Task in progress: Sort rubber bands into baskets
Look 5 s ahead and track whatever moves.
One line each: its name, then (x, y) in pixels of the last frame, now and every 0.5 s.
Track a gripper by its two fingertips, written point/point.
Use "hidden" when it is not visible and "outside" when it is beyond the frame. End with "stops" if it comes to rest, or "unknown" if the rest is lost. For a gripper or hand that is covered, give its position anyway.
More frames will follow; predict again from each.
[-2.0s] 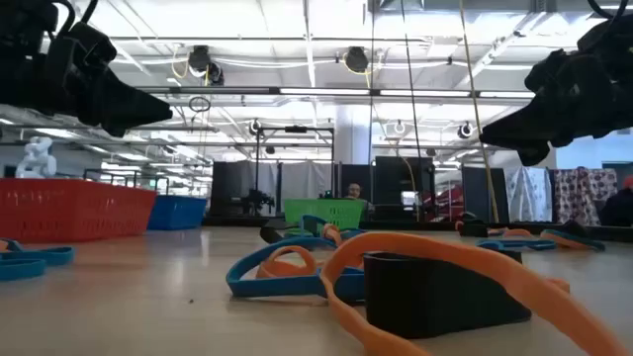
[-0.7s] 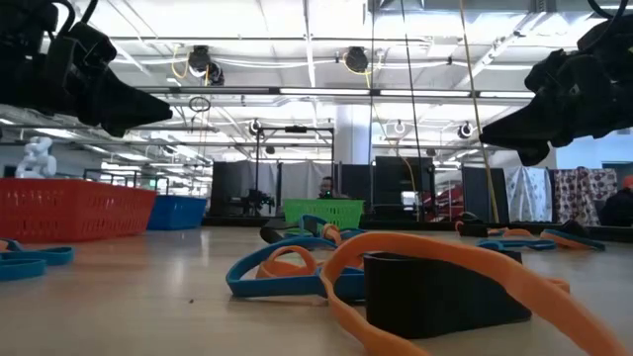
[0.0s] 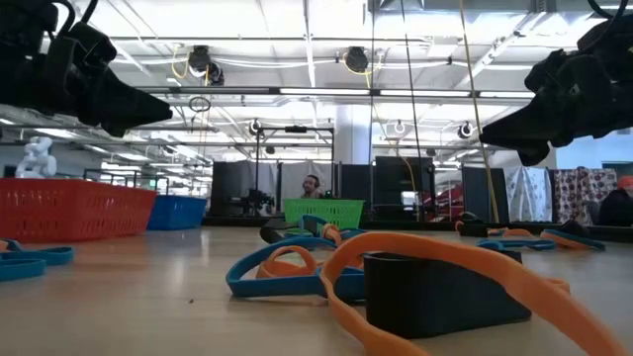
robot's left gripper: (171, 115)/(167, 109) (171, 115)/(167, 109) (171, 115)/(167, 109) (171, 115)/(168, 109) (171, 104)/(168, 90) (173, 114)/(171, 99) (217, 94)/(217, 83) (274, 121)/(273, 113) (316, 176)/(320, 171) (322, 197)/(332, 187) (316, 225)/(327, 217)
robot's right gripper: (482, 133)/(478, 139) (482, 133)/(478, 139) (482, 133)/(478, 139) (482, 133)/(478, 139) (477, 108)/(474, 116) (498, 18)/(488, 29) (434, 21)/(428, 31) (387, 114)/(382, 121) (369, 112)/(364, 119) (365, 109)/(360, 115) (363, 109)/(359, 115)

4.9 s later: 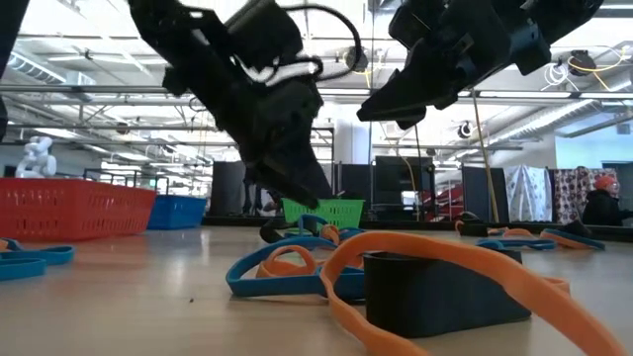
blue rubber band: (313, 226) (313, 228) (315, 222) (261, 188) (198, 181) (167, 192) (167, 197) hidden hidden hidden hidden
robot's left gripper: (317, 212)/(328, 203) (319, 232)/(330, 226) (332, 221)/(333, 221) (273, 178)/(274, 178) (197, 166)/(198, 167) (168, 176)/(169, 177) (169, 179)/(173, 183) (165, 173)/(171, 178) (202, 148)/(203, 143) (144, 167)/(128, 158) (102, 211)/(74, 200)
robot's right gripper: (363, 109)/(358, 115) (364, 109)/(359, 116) (364, 109)/(359, 116) (365, 112)/(360, 118) (358, 114)/(353, 117) (351, 129)/(348, 129) (350, 123)/(349, 129) (362, 97)/(358, 106) (372, 75)/(366, 87) (384, 101)/(374, 106) (373, 130)/(369, 130)

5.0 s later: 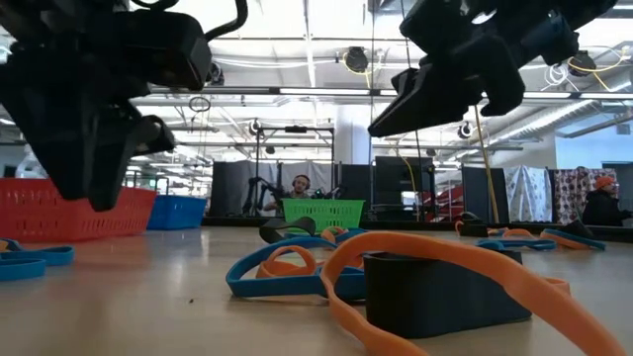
blue rubber band: (36, 253) (36, 253) (35, 255) (156, 141) (175, 133) (158, 170) hidden hidden hidden hidden hidden
orange rubber band: (3, 246) (3, 246) (2, 242) (18, 243) (20, 247) stops
robot's left gripper: (102, 211)/(74, 200) (86, 246)/(42, 251) (72, 265)/(54, 268) (192, 129)/(192, 129) (190, 127)/(190, 127) (168, 160)/(168, 160) (179, 166)/(179, 166) (175, 165)/(178, 169) (217, 162)/(220, 161) (280, 111)/(277, 107) (291, 89)/(286, 83)
robot's right gripper: (373, 130)/(369, 130) (365, 112)/(363, 117) (379, 101)/(374, 108) (387, 115)/(381, 120) (399, 136)/(392, 138) (388, 131)/(382, 131) (404, 172)/(404, 167) (440, 208)/(440, 206) (455, 213)/(455, 214) (489, 224)/(489, 225) (458, 204)/(457, 208)

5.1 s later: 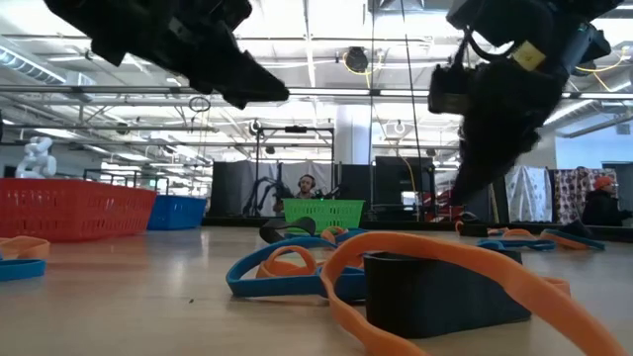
blue rubber band: (350, 236) (350, 236) (345, 210) (340, 183) (344, 178) (354, 200) (357, 217) (355, 230) stops
orange rubber band: (333, 236) (333, 236) (329, 225) (325, 214) (336, 213) (331, 224) (331, 229) stops
blue rubber band: (298, 235) (298, 235) (298, 235) (298, 235) (298, 235) (298, 235) (298, 235) (298, 235) (298, 235) (300, 235) (294, 217)
robot's left gripper: (290, 92)/(284, 85) (295, 138)/(291, 136) (296, 148)/(293, 146) (329, 139)/(329, 135) (331, 141)/(334, 135) (316, 174)/(320, 170) (311, 220)/(313, 221) (320, 223)/(320, 226) (311, 230)/(311, 234) (319, 240)/(320, 242) (318, 199)/(318, 199)
robot's right gripper: (441, 197)/(441, 201) (379, 226)/(381, 227) (372, 245)/(372, 245) (337, 160)/(337, 160) (335, 156)/(335, 156) (354, 184)/(354, 184) (377, 207)/(377, 208) (384, 210)/(383, 215) (384, 198)/(382, 204) (387, 201)/(385, 207) (401, 215)/(399, 220)

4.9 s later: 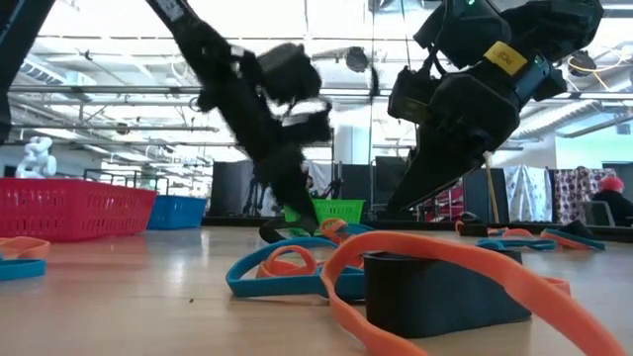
blue rubber band: (308, 231) (237, 160) (177, 177) (164, 189) hidden hidden hidden hidden hidden hidden hidden
robot's left gripper: (324, 218)/(324, 218) (229, 146)/(229, 146) (177, 162)/(177, 162) (164, 173)/(165, 176) (171, 176)/(175, 181) (291, 121)/(292, 118) (394, 164)/(397, 161) (492, 205)/(501, 209) (427, 173)/(425, 172) (344, 95)/(334, 87) (327, 106)/(319, 101)
robot's right gripper: (393, 207)/(390, 213) (427, 237)/(427, 241) (426, 235)/(427, 239) (433, 236)/(432, 241) (442, 230)/(440, 238) (455, 147)/(448, 163) (501, 135)/(498, 144) (532, 164)/(530, 168) outside outside outside

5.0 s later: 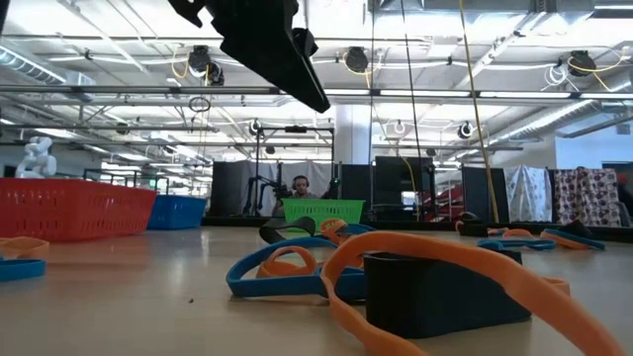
blue rubber band: hidden hidden hidden hidden (597, 97) (590, 102) (579, 111) (561, 110) (565, 110) (494, 104) (369, 94)
blue rubber band: hidden hidden hidden hidden (621, 133) (617, 143) (611, 161) (594, 158) (597, 229) (607, 269) (619, 275)
robot's left gripper: (327, 106)/(319, 101) (331, 104)/(322, 99) (339, 96)/(332, 91) (441, 27)/outside (542, 113)/(565, 88) (546, 122)/(571, 105) (550, 104)/(576, 83) (544, 106)/(568, 87) (556, 98)/(558, 96) (564, 91)/(564, 91) (469, 59)/(469, 59)
robot's right gripper: outside outside outside outside (577, 64)/(577, 64) (573, 71)/(573, 71) (567, 77)/(567, 77) (540, 75)/(540, 75) (555, 85)/(555, 85) (607, 106)/(607, 106) outside

